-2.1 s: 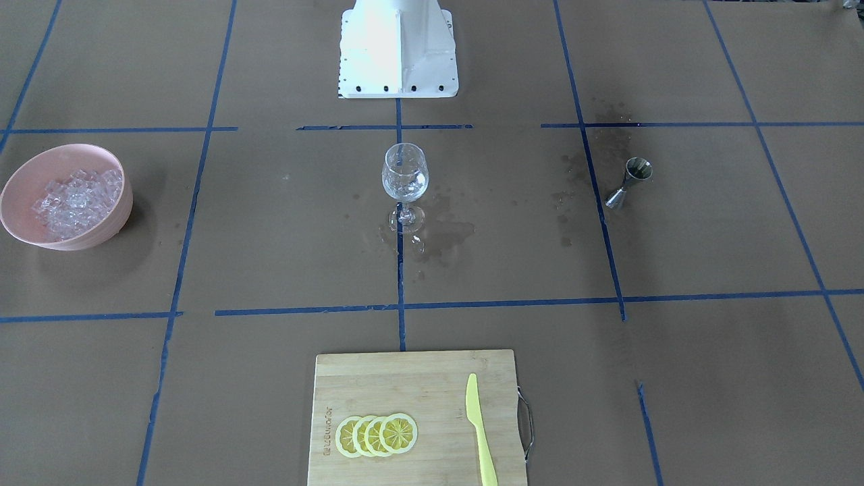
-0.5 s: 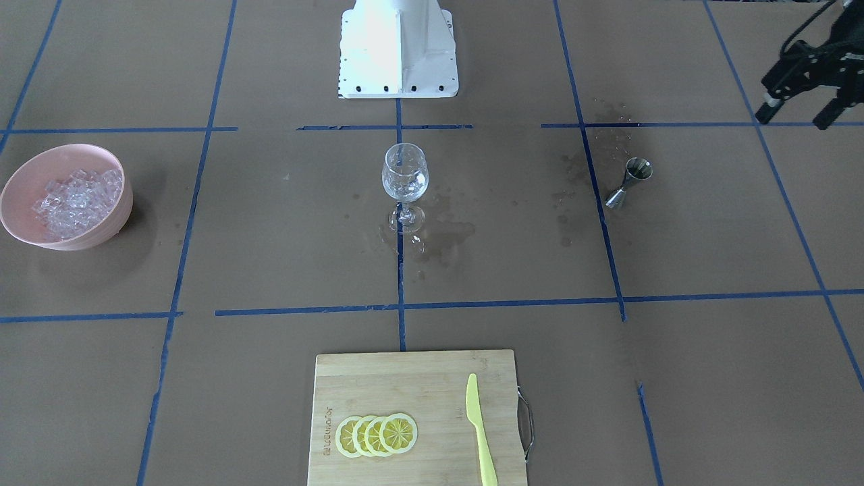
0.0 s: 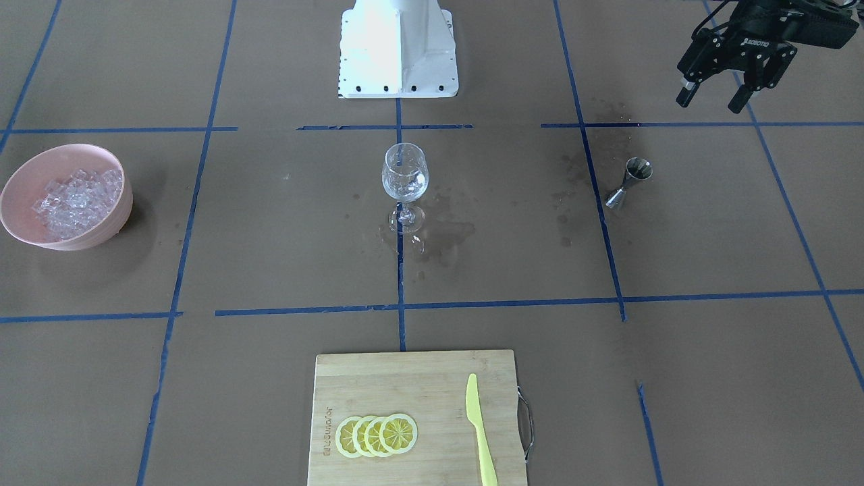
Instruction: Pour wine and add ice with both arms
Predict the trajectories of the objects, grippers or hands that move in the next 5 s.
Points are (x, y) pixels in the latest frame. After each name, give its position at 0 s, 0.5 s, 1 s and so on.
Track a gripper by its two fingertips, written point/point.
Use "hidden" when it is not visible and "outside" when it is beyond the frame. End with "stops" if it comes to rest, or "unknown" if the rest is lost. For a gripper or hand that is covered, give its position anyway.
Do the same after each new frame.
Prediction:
robot's left gripper: (733, 113)/(684, 107) (701, 111)/(655, 108) (657, 111)/(616, 112) (653, 115)/(612, 118) (650, 134)/(609, 139) (642, 157)/(601, 163) (635, 173)/(593, 179) (643, 180)/(603, 186) (652, 187)/(615, 194) (646, 193)/(613, 199) (640, 198)/(615, 203)
robot's right gripper: outside outside outside outside outside outside outside outside (1, 193)/outside stops

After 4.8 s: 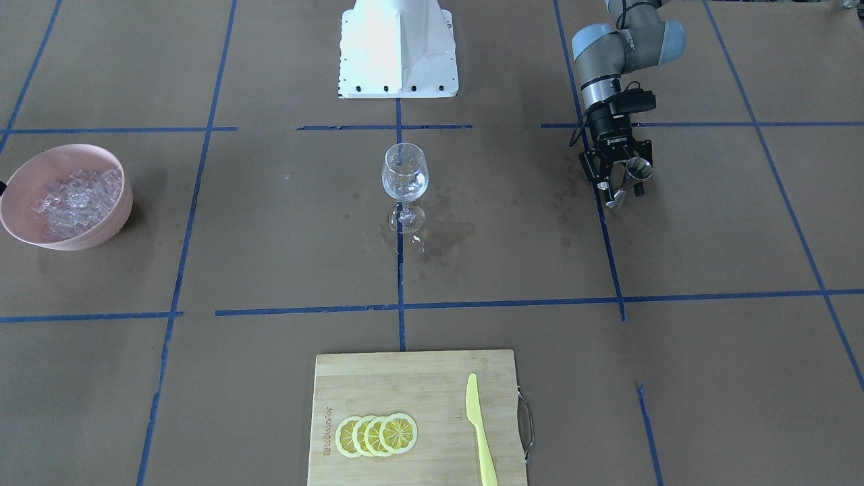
steel jigger: (629, 181) (630, 178) (631, 174) (632, 161) (633, 148) (599, 139) (544, 132) (496, 127) (480, 129) (464, 131) (455, 133)
robot's left gripper: (641, 196)/(611, 202) (638, 200)/(623, 204) (633, 196)/(624, 197) (635, 186)/(625, 187) (639, 174)/(628, 175) (610, 166)/(597, 167) (536, 152)/(522, 151) (500, 161)/(486, 160) (478, 162)/(465, 162) (463, 162)/(452, 163) (468, 161)/(459, 164)
robot's right gripper: (2, 193)/outside (2, 193)/outside (4, 193)/outside (22, 195)/outside (48, 195)/outside (58, 194)/(4, 195) (67, 195)/(15, 196) (72, 195)/(20, 196) stops

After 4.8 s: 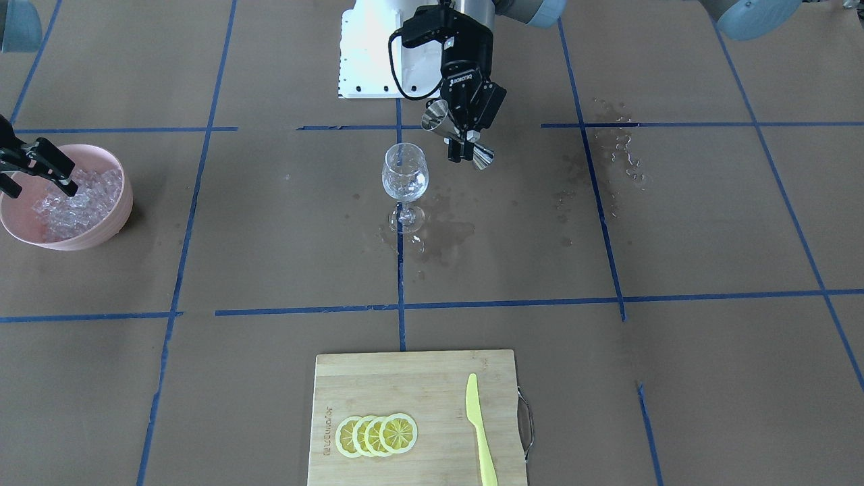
steel jigger: (455, 132) (455, 134) (454, 135) (454, 136) (454, 134) (453, 132) (453, 131) (452, 130) (476, 133) (504, 136) (514, 138)
robot's left gripper: (465, 162)/(455, 164) (470, 162)/(462, 166) (465, 161)/(460, 164) (463, 158)/(459, 163) (463, 156)/(460, 161) (462, 156)/(461, 161) (457, 155)/(456, 161) (459, 151)/(457, 157) (477, 153)/(474, 159) (519, 158)/(513, 163) (541, 154)/(532, 159)

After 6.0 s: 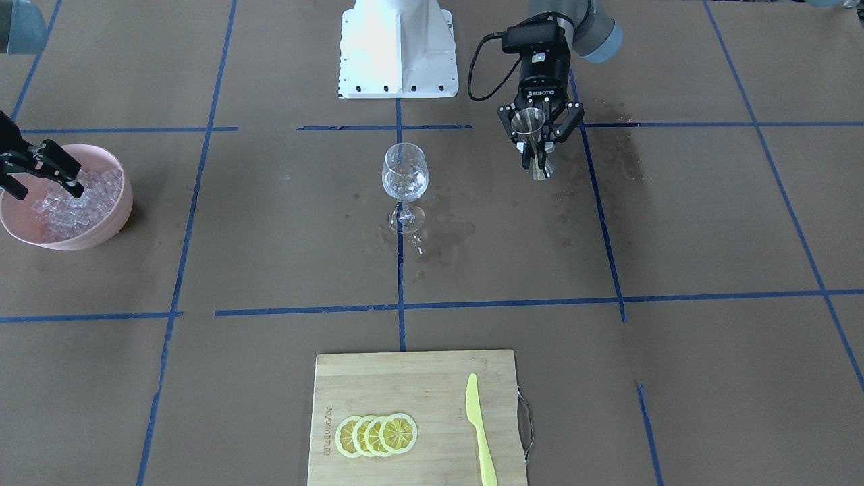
steel jigger: (535, 140) (574, 144) (614, 147) (643, 151) (643, 154) (644, 157) (645, 162) (649, 172) (653, 182) (649, 186) (644, 189)
clear ice cube: (62, 198) (62, 198) (62, 198) (62, 198) (62, 197) (62, 196) (62, 193) (63, 183) (63, 172) (64, 168) (65, 165)
robot's left gripper: (542, 171)/(529, 170) (588, 181)/(575, 181) (637, 181)/(623, 180) (645, 181)/(631, 180) (645, 181)/(631, 180) (643, 182)/(630, 181) (646, 194)/(633, 193) (655, 212)/(644, 211) (653, 209)/(643, 209) (643, 213)/(633, 213) (643, 215)/(633, 215)
robot's right gripper: (80, 195)/(28, 197) (83, 196)/(31, 197) (104, 195)/(53, 198) (105, 197)/(61, 200) (98, 199)/(67, 201) (87, 200)/(72, 201) (74, 196)/(58, 198) (77, 184)/(61, 187) (78, 171)/(62, 174) (76, 165)/(60, 169) (77, 162)/(61, 167)

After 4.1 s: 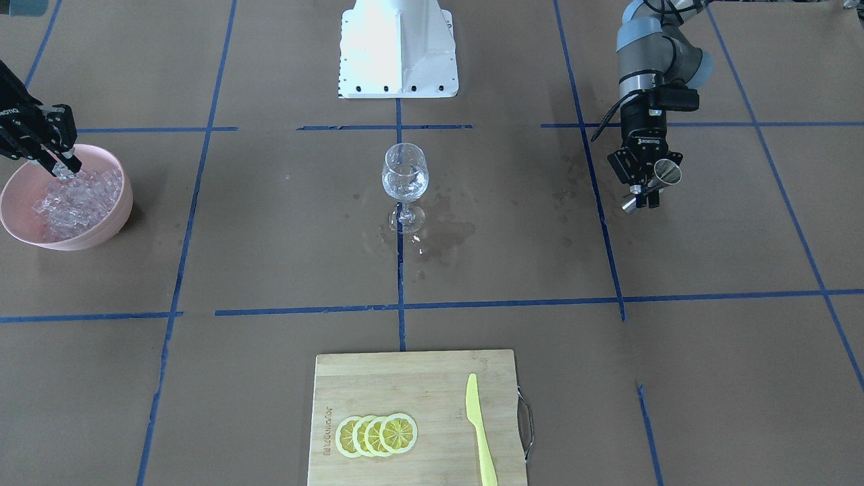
steel jigger: (653, 184) (648, 187) (643, 190) (637, 192) (632, 195) stops
clear ice cube: (63, 170) (64, 167) (65, 164) (71, 163) (91, 167) (112, 166) (133, 166) (155, 167) (178, 167) (226, 164) (277, 161)
robot's left gripper: (650, 210)/(640, 210) (643, 214)/(633, 214) (643, 215)/(633, 215) (641, 214)/(628, 215) (640, 214)/(624, 214) (647, 211)/(615, 211) (649, 208)/(605, 208) (653, 193)/(609, 190) (641, 181)/(599, 177) (645, 157)/(604, 150) (641, 123)/(600, 114)
robot's right gripper: (77, 169)/(61, 172) (76, 165)/(60, 169) (78, 162)/(62, 166) (85, 164)/(70, 168) (106, 166)/(91, 171) (128, 165)/(114, 170) (144, 164)/(130, 169) (158, 166)/(143, 171) (193, 167)/(179, 173) (231, 173)/(217, 179) (294, 156)/(279, 163)

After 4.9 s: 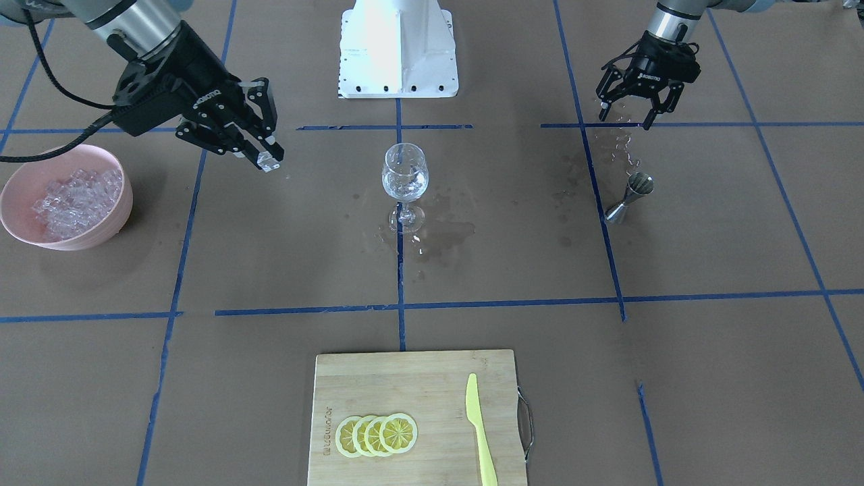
clear ice cube: (267, 162) (331, 153) (391, 146) (398, 164) (404, 178) stops
robot's left gripper: (643, 129)/(602, 120) (631, 95)/(590, 87) (624, 83)/(581, 77) (625, 81)/(581, 75) (622, 74)/(577, 69) (611, 82)/(561, 79) (653, 101)/(591, 98) (767, 176)/(692, 167) outside/(842, 219) outside outside
robot's right gripper: (283, 160)/(268, 166) (363, 141)/(348, 147) (404, 145)/(389, 151) (410, 148)/(396, 154) (419, 141)/(381, 154) (411, 130)/(359, 146) (337, 156)/(280, 168) (214, 195)/(150, 207) (100, 220)/(26, 233) outside outside

